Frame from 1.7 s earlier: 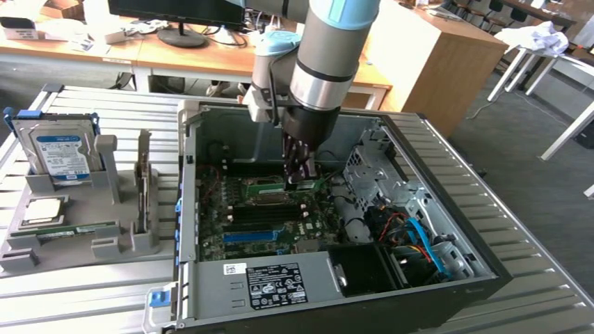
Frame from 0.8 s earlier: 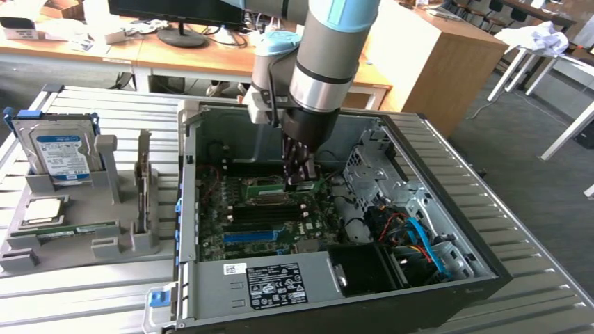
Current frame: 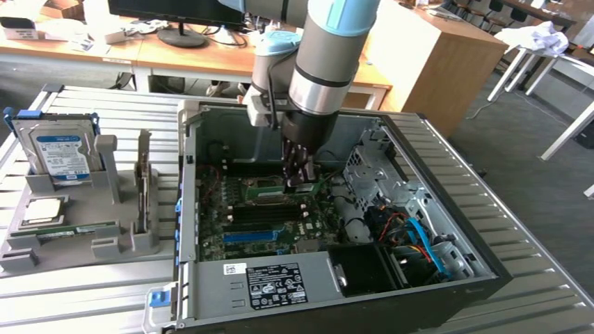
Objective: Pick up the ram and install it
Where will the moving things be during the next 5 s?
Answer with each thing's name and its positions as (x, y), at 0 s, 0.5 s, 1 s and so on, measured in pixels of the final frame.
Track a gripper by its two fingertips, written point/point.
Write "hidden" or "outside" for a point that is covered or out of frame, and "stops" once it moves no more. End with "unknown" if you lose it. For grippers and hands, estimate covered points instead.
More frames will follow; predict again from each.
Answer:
green RAM stick: (282, 191) (280, 193) (278, 195) (277, 196) (276, 197) (276, 198) (275, 199) (275, 200) (274, 201) stops
gripper: (288, 191)/(289, 192) (287, 192)/(287, 193) (285, 194)/(285, 195) (284, 196)/(284, 197) (283, 197)/(284, 198) (283, 198)/(283, 199) (282, 199)/(283, 201) (282, 201)/(282, 202) (281, 202)/(282, 203) stops

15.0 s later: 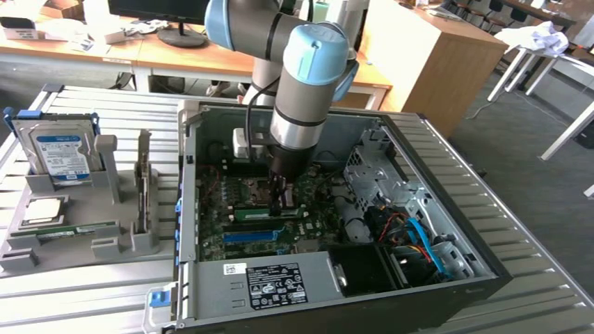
gripper: (274, 211)/(275, 216) (274, 209)/(275, 214) (275, 209)/(275, 210) (278, 209)/(278, 209) (287, 209)/(287, 209) (292, 207)/(292, 207) (297, 204)/(297, 204) (302, 203)/(302, 203) (308, 202)/(308, 202) (314, 201)/(314, 201) (317, 200)/(317, 200)

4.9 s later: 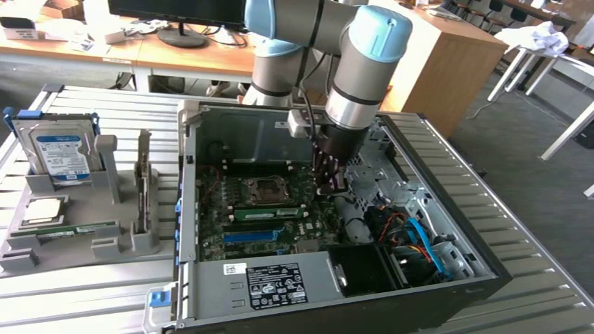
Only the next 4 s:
gripper: (317, 200)/(317, 200) (317, 200)/(317, 200) (317, 200)/(317, 200) (315, 200)/(315, 200) (307, 202)/(307, 202) (304, 204)/(304, 204) (303, 207)/(303, 207) stops

